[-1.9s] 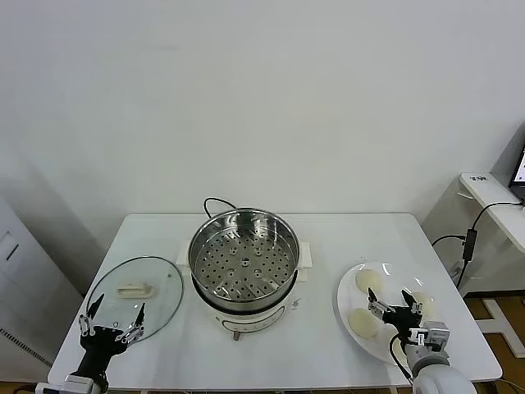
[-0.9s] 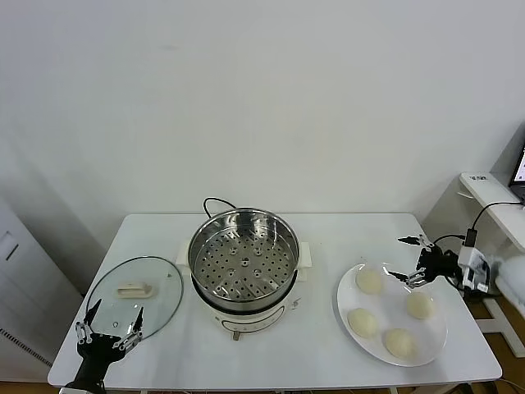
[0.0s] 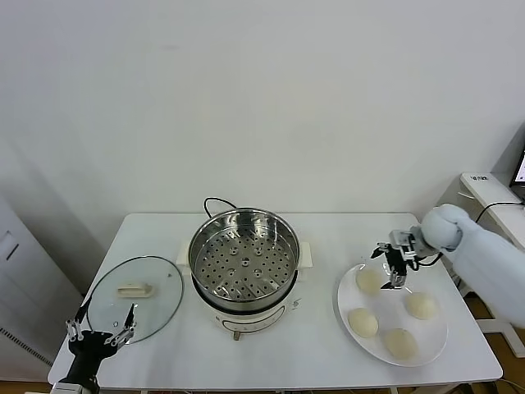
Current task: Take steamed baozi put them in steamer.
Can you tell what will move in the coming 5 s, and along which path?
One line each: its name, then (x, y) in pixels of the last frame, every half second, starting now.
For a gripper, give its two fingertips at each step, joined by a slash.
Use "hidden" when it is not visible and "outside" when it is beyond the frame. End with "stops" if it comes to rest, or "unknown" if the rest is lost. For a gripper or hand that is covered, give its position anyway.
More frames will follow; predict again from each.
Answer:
white round baozi: (369, 281) (358, 261) (347, 241) (327, 225) (269, 226) (248, 236) stops
robot's left gripper: (92, 298)/(133, 304) (90, 298)/(131, 303) (88, 297)/(129, 303) (86, 295)/(127, 300) (80, 298)/(122, 303) (79, 296)/(121, 301) (79, 297)/(121, 301) (83, 291)/(125, 296) (89, 292)/(131, 297) (88, 297)/(130, 302) (87, 298)/(129, 304)
robot's right gripper: (369, 261)/(376, 289) (366, 269)/(373, 291) (361, 254)/(366, 267) (301, 204)/(310, 217) (249, 223)/(263, 230) (237, 236)/(254, 241) (231, 210)/(258, 226) (303, 202)/(317, 228) (348, 263)/(360, 292) (355, 297)/(367, 328) (359, 309)/(369, 336)

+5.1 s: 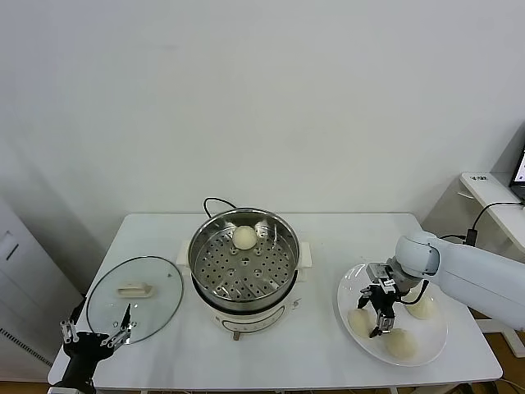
white round baozi: (363, 323) (357, 308) (306, 271) (256, 245) (220, 258) (209, 263) stops
white round baozi: (399, 343) (399, 343) (399, 343) (399, 343) (399, 343) (399, 343) (399, 343) (399, 343) (399, 343) (399, 339) (396, 327)
robot's left gripper: (88, 299)/(129, 304) (87, 296)/(129, 301) (88, 290)/(130, 297) (83, 295)/(126, 300) (82, 297)/(124, 301) (82, 295)/(125, 299) (81, 291)/(124, 295) (84, 287)/(127, 292) (85, 287)/(128, 293) stops
robot's right gripper: (359, 310)/(368, 334) (353, 291)/(358, 304) (308, 231)/(313, 244) (245, 244)/(248, 259) (217, 252)/(220, 271) (218, 236)/(221, 266) (290, 202)/(298, 230) (370, 260)/(387, 289) (388, 310)/(409, 342) (392, 323)/(413, 355) (396, 334)/(408, 352)

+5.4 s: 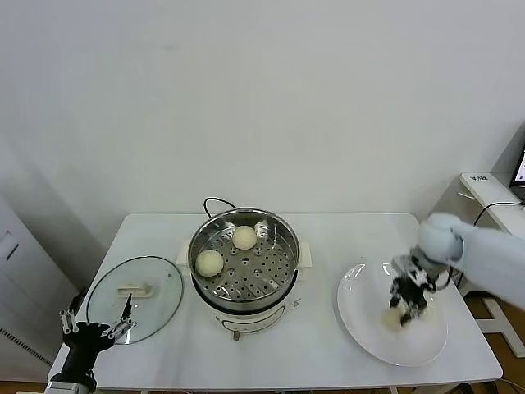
white round baozi: (395, 318) (328, 232) (265, 249) (250, 266) (247, 278) (244, 285) stops
white round baozi: (420, 305) (420, 305) (420, 305) (420, 305) (420, 305) (420, 305) (420, 305) (420, 305) (420, 305) (409, 301) (354, 279)
robot's left gripper: (87, 287)/(130, 293) (82, 287)/(125, 293) (75, 290)/(119, 294) (74, 290)/(118, 295) (75, 291)/(119, 295) (77, 288)/(121, 293) (82, 288)/(125, 293) (87, 289)/(129, 295) (88, 291)/(130, 297) (87, 291)/(130, 297) (88, 285)/(131, 292)
robot's right gripper: (387, 301)/(394, 313) (317, 211)/(325, 222) (249, 248)/(262, 253) (236, 281)/(250, 282) (227, 273)/(257, 275) (285, 212)/(309, 236) (374, 242)/(389, 270) (406, 281)/(420, 311) (415, 291)/(428, 320) (413, 295)/(419, 310) (364, 242)/(366, 250)

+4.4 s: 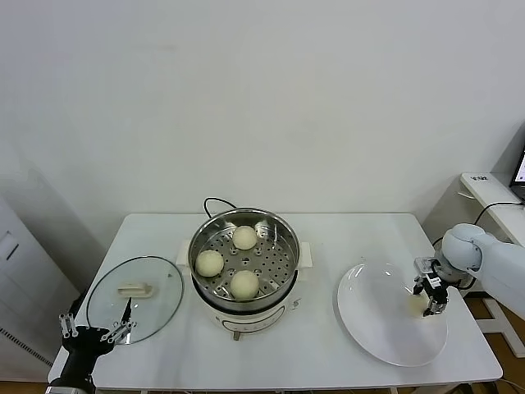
white round baozi: (420, 305) (365, 283) (310, 261) (267, 245) (269, 256) stops
robot's left gripper: (88, 291)/(130, 297) (88, 286)/(132, 293) (89, 283)/(132, 289) (85, 285)/(128, 291) (86, 285)/(129, 290) (87, 283)/(131, 289) (93, 280)/(136, 286) (100, 271)/(143, 277) (99, 274)/(141, 281) (110, 292)/(141, 307) (118, 283)/(132, 303)
robot's right gripper: (415, 295)/(423, 313) (381, 259)/(384, 267) (288, 211)/(289, 219) (268, 245)/(270, 255) (269, 248)/(272, 262) (267, 225)/(270, 254) (257, 154)/(238, 176) (341, 175)/(314, 181) (370, 250)/(341, 251) (388, 288)/(356, 286) (395, 300)/(361, 297)

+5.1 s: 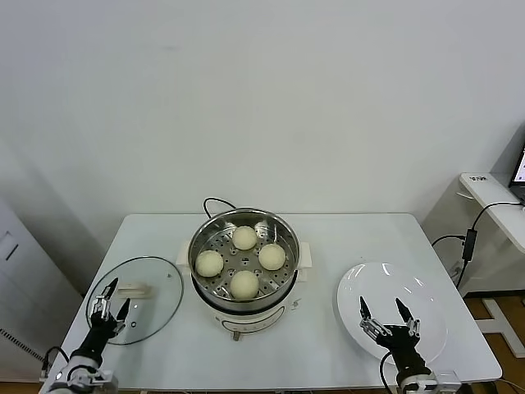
glass lid with white handle: (135, 300) (135, 300) (132, 298) (120, 286) (117, 264) (170, 259) (223, 255) (244, 254) stops
robot's left gripper: (118, 280)/(131, 301) (122, 266)/(131, 286) (128, 267)/(133, 278) (115, 263)/(116, 264) (105, 231)/(106, 233) (181, 220)/(182, 222) (227, 218)/(228, 220) (241, 223)/(241, 225) (239, 222)/(240, 227) (229, 226)/(239, 246) (182, 225)/(210, 247)
robot's right gripper: (395, 300)/(362, 297) (398, 302)/(364, 299) (398, 303)/(364, 300) (392, 300)/(358, 298) (390, 299)/(357, 298) (395, 307)/(361, 306) (397, 312)/(362, 311) (396, 313)/(361, 313) (395, 310)/(360, 310) (388, 306)/(354, 307) (389, 283)/(356, 283)

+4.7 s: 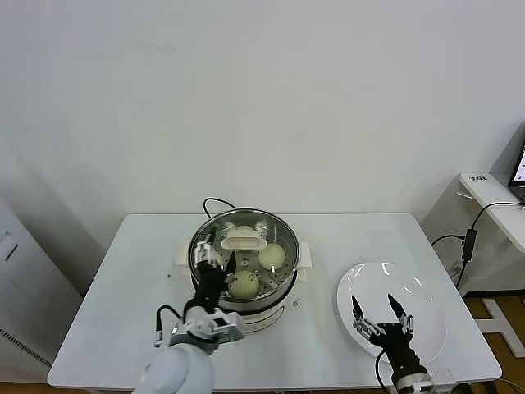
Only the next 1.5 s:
robot's left gripper: (217, 228)/(235, 253) (159, 221)/(194, 238) (120, 242)/(160, 247) (110, 265)/(151, 266)
robot's right gripper: (387, 299)/(353, 299) (389, 278)/(355, 277) (388, 272)/(355, 271) (387, 272)/(355, 272)

